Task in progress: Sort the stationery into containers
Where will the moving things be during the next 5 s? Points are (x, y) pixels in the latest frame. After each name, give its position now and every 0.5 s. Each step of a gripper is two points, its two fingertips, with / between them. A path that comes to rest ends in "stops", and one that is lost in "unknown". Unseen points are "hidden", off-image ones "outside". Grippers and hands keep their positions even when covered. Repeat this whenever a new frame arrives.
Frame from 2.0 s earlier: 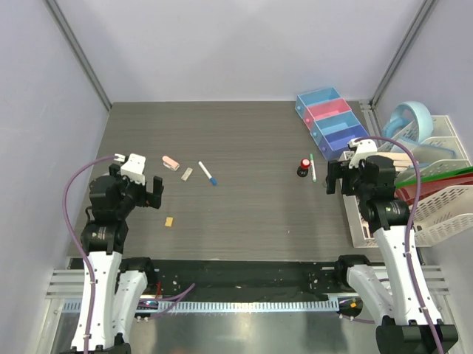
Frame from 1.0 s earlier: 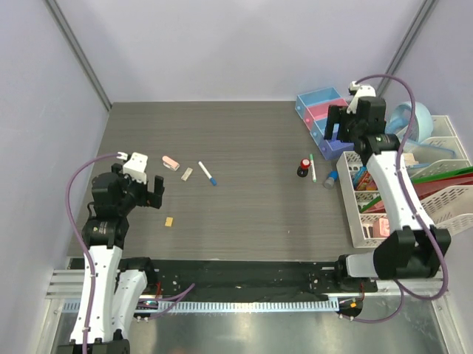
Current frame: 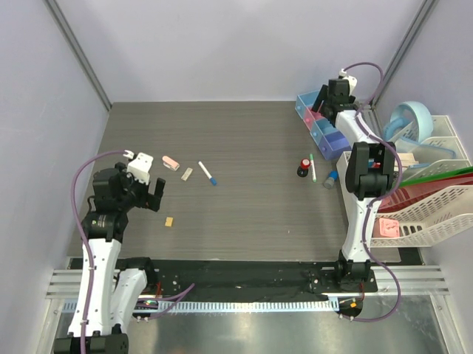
four-compartment blue, pink and purple organizer: (331, 123) (329, 123) (315, 124) (299, 125) (276, 130) (267, 137) (263, 140) (254, 148) (251, 154) (248, 160) (249, 162)
robot's right gripper: (317, 108)/(335, 115) (316, 117)/(332, 122) (301, 118)/(314, 119) (285, 122)/(297, 121) (266, 130)/(277, 126) (259, 143)/(269, 138) (254, 147)/(264, 142) (244, 154)/(254, 149) (248, 160)/(258, 156) (244, 165)/(256, 162) (246, 165)/(258, 162)

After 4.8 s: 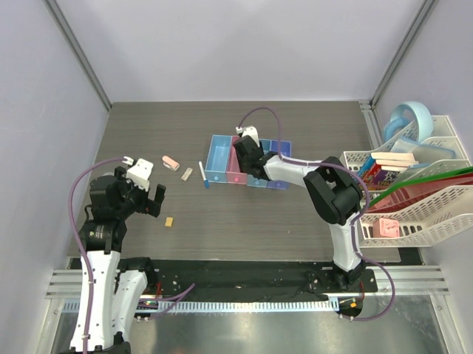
dark bottle with red cap: hidden hidden (303, 168) (303, 169) (303, 170) (303, 170) (303, 170) (304, 169) (305, 168) (305, 145) (297, 139)
robot's left gripper: (138, 184)/(164, 195) (138, 184)/(164, 195) (139, 184)/(164, 196) (153, 181)/(175, 194) (172, 158)/(191, 170) (188, 158)/(205, 171) (192, 158)/(209, 171) (191, 154)/(209, 169) (183, 167)/(201, 183) (177, 184)/(195, 202) (177, 184)/(195, 201)
robot's right gripper: (246, 166)/(257, 163) (245, 163)/(258, 159) (237, 144)/(256, 135) (296, 135)/(318, 126) (297, 165)/(317, 155) (297, 173)/(314, 165) (298, 175)/(314, 167) (299, 169)/(313, 163) (303, 166)/(312, 162) (304, 142)/(314, 138) (295, 135)/(304, 132)

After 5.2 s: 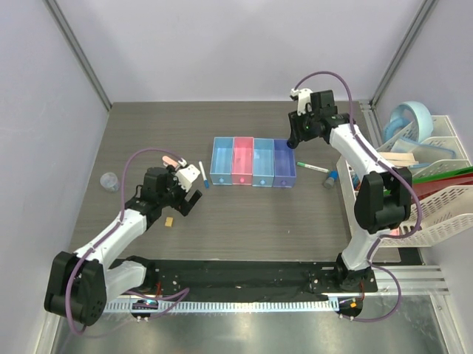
dark bottle with red cap: (293, 140) (289, 146) (285, 152) stops
grey bottle with blue cap: (330, 179) (330, 179) (330, 179) (330, 179) (330, 179) (330, 179) (330, 179) (330, 179) (326, 180) (325, 178) (319, 175)
robot's right gripper: (292, 137)/(300, 134) (279, 148)/(287, 144) (276, 151)/(287, 145) (279, 145)/(292, 139) (298, 146)/(314, 144) (316, 158)/(330, 160) (325, 169)/(339, 173) (324, 173)/(337, 177) (325, 175)/(334, 178) (326, 176)/(333, 177) (316, 164)/(323, 165)

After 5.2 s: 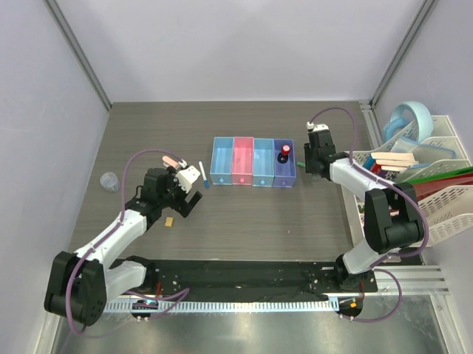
grey bottle with blue cap: (316, 173) hidden hidden hidden hidden (246, 145) (242, 155) (266, 154) (279, 161) (282, 164) (282, 165)
robot's left gripper: (178, 186)/(195, 203) (177, 186)/(195, 203) (177, 186)/(194, 203) (177, 186)/(194, 203) (197, 178)/(210, 199) (224, 174)/(229, 200) (228, 167)/(233, 194) (223, 172)/(228, 200) (216, 172)/(222, 199) stops
robot's right gripper: (310, 167)/(318, 166) (305, 146)/(313, 145) (291, 143)/(298, 141) (276, 152)/(283, 150) (267, 138)/(275, 136) (239, 132)/(245, 131) (223, 147)/(229, 145) (253, 146)/(259, 145) (273, 157)/(280, 155) (276, 151)/(283, 148) (277, 153)/(283, 150)

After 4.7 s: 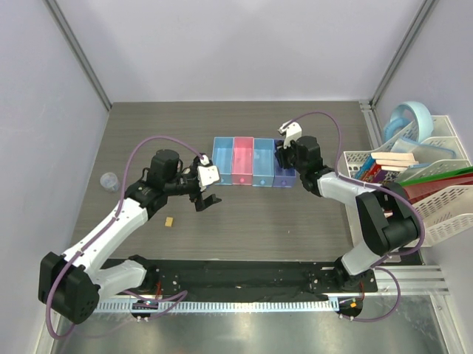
robot's left gripper: (215, 172)/(222, 199) (215, 173)/(221, 200) (215, 173)/(222, 200) (215, 173)/(222, 200) (215, 173)/(222, 200) (215, 173)/(222, 200) (212, 172)/(219, 199) (195, 171)/(207, 193) (191, 164)/(199, 188) (199, 160)/(200, 185) (206, 163)/(199, 185)
robot's right gripper: (277, 153)/(283, 150) (277, 155)/(283, 152) (276, 158)/(283, 155) (276, 159)/(283, 155) (276, 159)/(283, 155) (276, 161)/(283, 157) (295, 139)/(307, 129) (308, 157)/(319, 146) (306, 165)/(315, 154) (308, 172)/(314, 164) (309, 172)/(314, 165)

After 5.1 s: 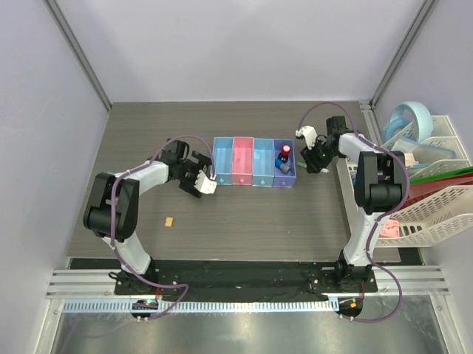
white marker with blue cap: hidden hidden (204, 175) (204, 175) (204, 175) hidden (195, 178) (195, 179) (198, 187) (202, 200) (202, 201)
robot's left gripper: (207, 162)/(199, 184) (207, 160)/(198, 182) (201, 145)/(202, 165) (204, 154)/(204, 154) (204, 163)/(204, 163) (198, 180)/(198, 180) (201, 161)/(201, 161) (198, 159)/(198, 159) (194, 169)/(194, 169) (192, 186)/(192, 186) (197, 177)/(193, 193)

